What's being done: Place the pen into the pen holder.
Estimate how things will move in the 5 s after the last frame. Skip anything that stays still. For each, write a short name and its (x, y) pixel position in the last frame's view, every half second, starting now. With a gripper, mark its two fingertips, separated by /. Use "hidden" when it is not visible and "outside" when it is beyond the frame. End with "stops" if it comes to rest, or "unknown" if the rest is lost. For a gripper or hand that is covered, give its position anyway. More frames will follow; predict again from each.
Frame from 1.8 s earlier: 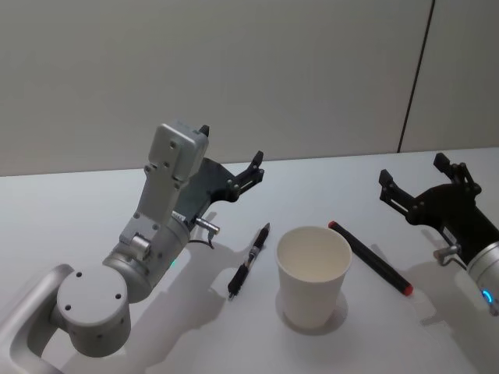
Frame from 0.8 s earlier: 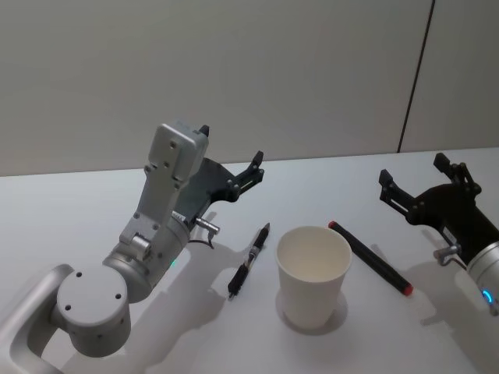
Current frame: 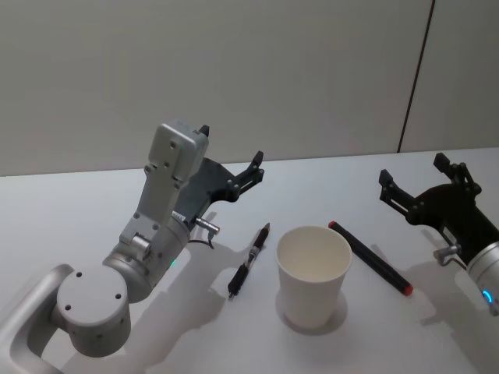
robot's right gripper: (383, 173)/(437, 156) (383, 173)/(437, 156) (383, 173)/(437, 156) (382, 171)/(434, 154) (364, 167)/(411, 148) (342, 190)/(382, 171) (311, 215)/(346, 193) (302, 220)/(337, 193) (306, 226)/(344, 200) (317, 234)/(355, 211) (317, 241)/(356, 218)

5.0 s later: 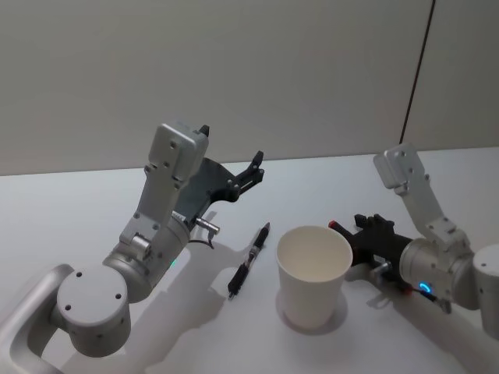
black marker with red ends: (370, 258) (370, 258) (369, 259) (367, 261) (365, 262) (357, 246) (349, 220) (341, 188) (332, 166) (300, 147) (262, 129)
robot's right gripper: (317, 241)/(356, 218) (316, 245)/(355, 222) (320, 243)/(349, 225) (331, 237)/(340, 232) (332, 237)/(340, 232) (327, 224)/(335, 219) (319, 191)/(327, 187) (314, 152)/(323, 147) (306, 134)/(315, 128) (273, 99)/(283, 91) (224, 94)/(234, 84)

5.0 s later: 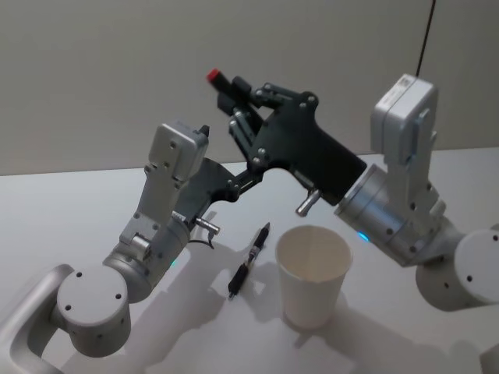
black marker with red ends: (262, 129) (264, 146) (265, 163) (266, 178) (272, 192) (279, 201) (283, 206) (288, 243) (291, 251) stops
white paper cup: (313, 277) (313, 277) (313, 277) (313, 277) (313, 277) (313, 277) (310, 276) (305, 273) stops
robot's right gripper: (224, 94)/(234, 84) (222, 123)/(232, 113) (228, 134)/(238, 124) (228, 144)/(237, 134) (234, 160)/(243, 151) (243, 169)/(252, 160) (248, 175)/(256, 166) (246, 179)/(257, 168) (234, 190)/(265, 158) (241, 179)/(288, 134) (302, 122)/(358, 83)

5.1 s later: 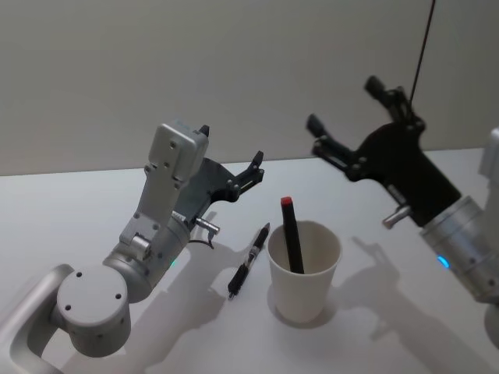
robot's left gripper: (207, 131)/(257, 157) (207, 131)/(257, 157) (207, 131)/(257, 157) (207, 131)/(257, 157) (207, 131)/(257, 157) (211, 149)/(259, 174) (210, 186)/(256, 207) (208, 216)/(253, 234) (213, 229)/(258, 248) (222, 238)/(265, 260) (225, 240)/(267, 264)
robot's right gripper: (315, 116)/(373, 80) (369, 112)/(430, 86) (422, 128)/(484, 111) (455, 144)/outside (466, 150)/outside (469, 151)/outside stops

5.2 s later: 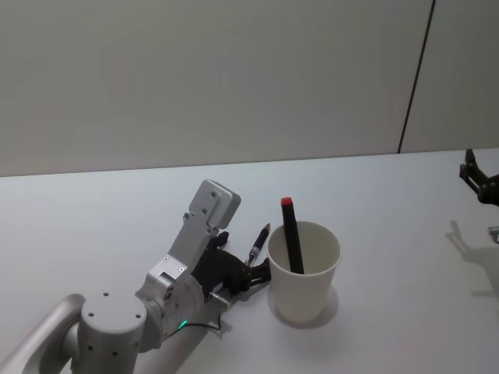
black ballpoint pen: (249, 261) (249, 261) (249, 261) (249, 261) (248, 261) (246, 260) (245, 259) (244, 258) (236, 236) (221, 194) (204, 131)
robot's left gripper: (226, 240)/(268, 265) (235, 245)/(264, 262) (236, 246)/(261, 261) (237, 248)/(258, 260) (239, 249)/(256, 260) (241, 251)/(253, 259) (242, 252)/(251, 258) (243, 253)/(249, 257) (235, 241)/(241, 245) (218, 191)/(226, 195) (201, 126)/(210, 129)

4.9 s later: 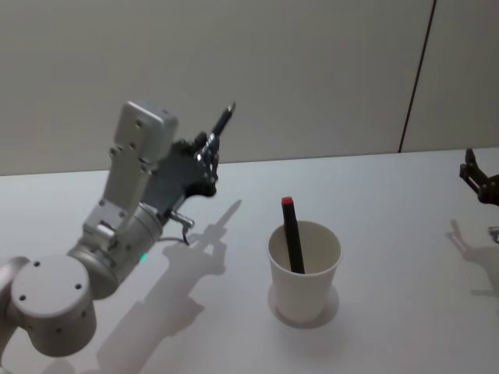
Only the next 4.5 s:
black ballpoint pen: (207, 146) (192, 68) (178, 29) (200, 45) (228, 86) (235, 89) (242, 91) (246, 80) (249, 74) (249, 73)
robot's left gripper: (204, 138)/(212, 142) (189, 66)/(198, 70) outside/(185, 4) (198, 37)/(208, 42) (227, 89)/(235, 94) (234, 105)/(243, 109) (238, 88)/(247, 92) (243, 76)/(252, 80) (245, 73)/(254, 78) (246, 72)/(254, 77)
robot's right gripper: (470, 152)/outside (452, 129)/outside (417, 86)/(476, 81) (394, 90)/(449, 87) (365, 110)/(414, 108) (343, 100)/(382, 104) (329, 101)/(363, 111) (293, 82)/(321, 100) (283, 24)/(303, 53) (280, 5)/(300, 36)

